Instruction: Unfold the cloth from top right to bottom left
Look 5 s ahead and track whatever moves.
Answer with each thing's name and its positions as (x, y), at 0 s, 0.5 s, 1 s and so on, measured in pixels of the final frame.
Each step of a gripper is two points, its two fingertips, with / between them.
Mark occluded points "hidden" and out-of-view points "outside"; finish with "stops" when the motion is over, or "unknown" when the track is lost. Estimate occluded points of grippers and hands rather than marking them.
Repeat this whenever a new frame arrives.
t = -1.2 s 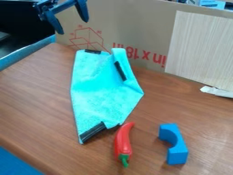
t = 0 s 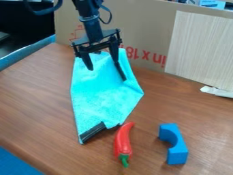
turquoise cloth with black tape: (102, 92) (102, 92) (102, 92) (102, 92) (102, 92) (102, 91) (100, 93) (98, 94) (90, 87) (82, 85) (75, 89)
black robot gripper: (91, 70)/(116, 62) (103, 76)/(127, 68) (112, 79)/(136, 71) (116, 81)/(140, 75) (120, 83)/(141, 78) (126, 81)/(136, 79) (110, 75)/(116, 73) (86, 69)/(90, 68) (54, 65)/(59, 64) (32, 62)/(38, 61) (18, 61)/(25, 60)

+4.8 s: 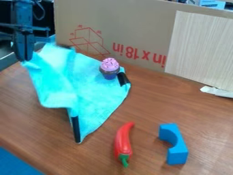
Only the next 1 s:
turquoise cloth with black tape: (78, 87) (69, 93) (60, 96)
black robot gripper: (22, 61)/(28, 61) (11, 60)/(19, 59) (1, 57)/(23, 58)

